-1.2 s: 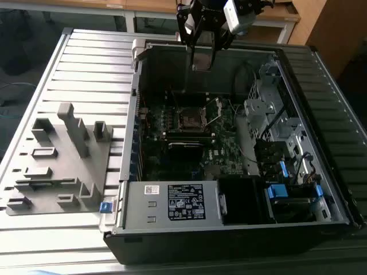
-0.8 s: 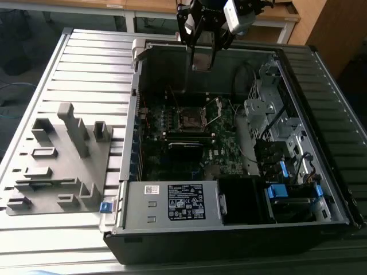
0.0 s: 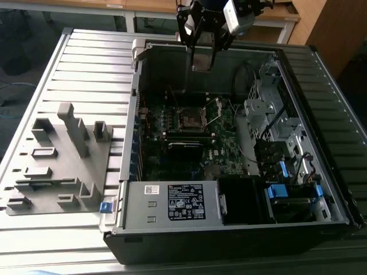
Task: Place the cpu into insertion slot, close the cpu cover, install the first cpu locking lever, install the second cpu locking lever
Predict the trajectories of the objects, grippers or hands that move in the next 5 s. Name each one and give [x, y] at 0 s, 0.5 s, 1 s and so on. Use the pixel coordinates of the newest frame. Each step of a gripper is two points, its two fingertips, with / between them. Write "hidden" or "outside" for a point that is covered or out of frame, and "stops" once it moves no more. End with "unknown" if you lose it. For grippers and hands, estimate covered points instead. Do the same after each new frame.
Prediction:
square silver CPU: [201, 63] [201, 64] [201, 65] [201, 66] [201, 66] [201, 68] [200, 70] [200, 72] [200, 74] stops
gripper: [200, 73]/[182, 72] [200, 75]/[182, 74] [200, 76]/[181, 75] [200, 76]/[181, 75] [199, 76]/[181, 75] [199, 77]/[181, 76] [199, 78]/[181, 77] [199, 79]/[182, 79] [199, 82]/[182, 81] stops

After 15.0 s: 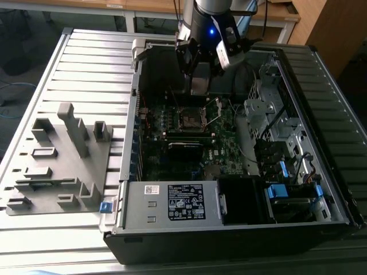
square silver CPU: [199, 86] [199, 88] [198, 90] [198, 92] [198, 94] [197, 97] [196, 99] [195, 102] [194, 104] [193, 106] [193, 107]
gripper: [198, 93]/[181, 92] [198, 94]/[181, 93] [198, 95]/[181, 94] [197, 97]/[181, 96] [197, 99]/[181, 99] [197, 102]/[180, 101] [196, 104]/[180, 103] [194, 105]/[178, 105] [193, 108]/[177, 107] stops

